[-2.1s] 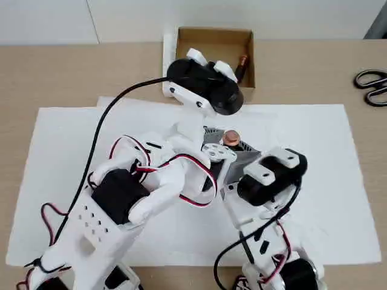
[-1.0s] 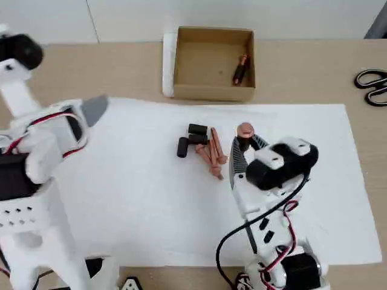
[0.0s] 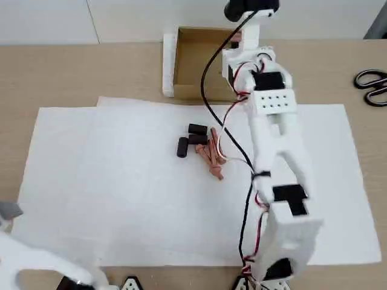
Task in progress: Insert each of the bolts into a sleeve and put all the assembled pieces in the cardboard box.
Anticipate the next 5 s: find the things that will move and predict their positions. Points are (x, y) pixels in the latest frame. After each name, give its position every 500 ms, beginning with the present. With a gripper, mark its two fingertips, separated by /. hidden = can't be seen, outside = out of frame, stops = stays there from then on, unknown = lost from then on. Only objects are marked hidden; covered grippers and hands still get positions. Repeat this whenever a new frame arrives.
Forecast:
copper bolt: (236, 43) (232, 56) hidden hidden (231, 72) stops
left gripper: (0, 207)/(22, 212) (0, 220)/(14, 224) (0, 222)/(13, 227) (0, 209)/(22, 212) (9, 205)/(38, 206) (14, 207)/(44, 208) stops
right gripper: (229, 50)/(242, 49) (227, 62)/(239, 61) (225, 68)/(239, 68) (216, 72)/(237, 70) (200, 80)/(226, 77) (194, 84)/(220, 80) (200, 92)/(226, 88) (180, 121)/(207, 120) (174, 135)/(201, 136) (171, 141)/(199, 143) (170, 142)/(196, 144)

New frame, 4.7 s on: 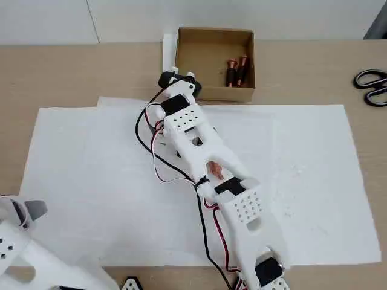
black sleeve: (183, 147) (183, 147) (178, 145) (177, 147) (207, 119) hidden hidden hidden hidden hidden hidden
left gripper: (16, 208)/(47, 208) (16, 208)/(47, 208) (16, 208)/(47, 208) (16, 208)/(48, 209) (21, 204)/(54, 204) (62, 172)/(100, 169) (119, 157)/(161, 156) (147, 154)/(184, 145) (166, 160)/(198, 138) (175, 164)/(203, 132) (174, 165)/(203, 131)
right gripper: (170, 142)/(197, 144) (171, 142)/(196, 144) (173, 142)/(184, 144) (171, 143)/(183, 145) (200, 116)/(213, 118) (237, 112)/(250, 115) (265, 121)/(278, 121) (283, 121)/(296, 120) (290, 121)/(304, 120) stops

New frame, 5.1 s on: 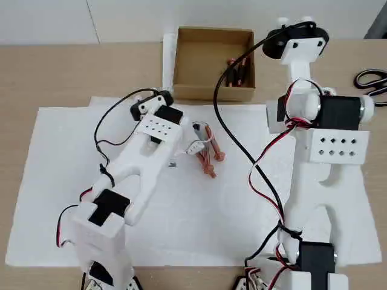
copper bolt: (203, 159) (203, 159) (203, 159) (203, 159) (203, 159) (192, 167) (184, 171) (181, 164) (173, 145) (153, 154) (145, 163)
copper bolt: (207, 156) (207, 156) (207, 156) (208, 156) (208, 156) (197, 165) (194, 173) stops
left gripper: (173, 166)/(203, 132) (168, 164)/(198, 133) (172, 166)/(203, 133) (171, 169)/(203, 148) (171, 169)/(203, 149) (173, 167)/(191, 156) (174, 166)/(184, 161) (174, 157)/(184, 154) (167, 135)/(177, 134) (149, 143)/(159, 144) (143, 153)/(153, 157)

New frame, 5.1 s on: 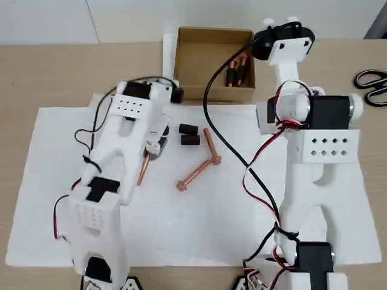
black sleeve: hidden hidden hidden hidden (290, 126) (284, 136) (265, 137) (227, 135) (224, 138) (220, 140) (218, 141)
copper bolt: (145, 165) (146, 167) (147, 160) (145, 145) (137, 139) (136, 141) (147, 122) (164, 91) (184, 93) (203, 95) (211, 99)
left gripper: (143, 155)/(152, 159) (144, 159)/(154, 164) (146, 151)/(155, 156) (142, 135)/(152, 139) (134, 130)/(145, 133) (132, 131)/(143, 133) (142, 112)/(154, 113) (158, 86)/(172, 88) (177, 86)/(192, 88) (196, 86)/(212, 89) (204, 88)/(220, 90)
right gripper: (278, 124)/(291, 123) (278, 124)/(291, 123) (278, 124)/(291, 123) (279, 122)/(296, 120) (280, 125)/(299, 122) (275, 133)/(293, 131) (256, 133)/(273, 130) (218, 131)/(234, 126) (215, 133)/(230, 128) (212, 135)/(227, 129) (210, 136)/(224, 130)

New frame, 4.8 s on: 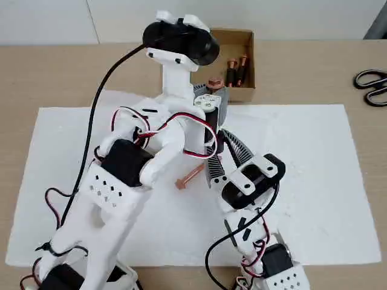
black sleeve: (218, 141) (218, 142) (218, 143) (218, 143) hidden hidden hidden (217, 144) (217, 144) (232, 138) (259, 82)
copper bolt: (214, 97) (208, 103) (212, 107) (213, 108) (215, 114) (216, 121) (215, 132) (216, 139) (216, 139) (232, 133) (259, 74)
left gripper: (207, 86)/(224, 89) (201, 91)/(217, 93) (205, 97)/(222, 99) (206, 98)/(223, 100) (208, 104)/(225, 107) (208, 113)/(225, 116) (206, 126)/(223, 131) (206, 137)/(245, 156) (145, 101)/(187, 111) (40, 111)/(86, 101) (48, 152)/(85, 148)
right gripper: (210, 136)/(224, 130) (210, 136)/(224, 131) (210, 137)/(224, 131) (209, 138)/(224, 132) (209, 138)/(224, 132) (209, 138)/(224, 132) (209, 138)/(224, 132) (209, 138)/(224, 132) (208, 138)/(224, 132) (223, 133)/(239, 126) (249, 74)/(268, 69)

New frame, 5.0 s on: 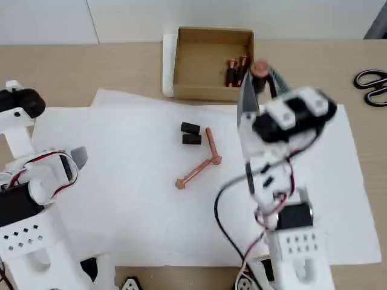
black sleeve: (259, 82) hidden hidden hidden (209, 76) stops
copper bolt: (259, 74) hidden hidden hidden (209, 73) stops
left gripper: (48, 152)/(85, 148) (51, 159)/(88, 157) (51, 159)/(88, 158) (52, 160)/(88, 158) (52, 160)/(88, 159) (52, 160)/(88, 159) (38, 172)/(69, 171) (14, 191)/(38, 191) (0, 204)/(17, 206) (0, 209)/(13, 211) (0, 211)/(11, 213)
right gripper: (249, 74)/(268, 69) (222, 43)/(236, 40) (209, 54)/(228, 50) (200, 67)/(223, 62) (205, 96)/(230, 90) (201, 126)/(226, 120) (193, 139)/(215, 130) (189, 146)/(208, 131) (187, 148)/(203, 130) (187, 145)/(201, 126) (188, 141)/(200, 126)

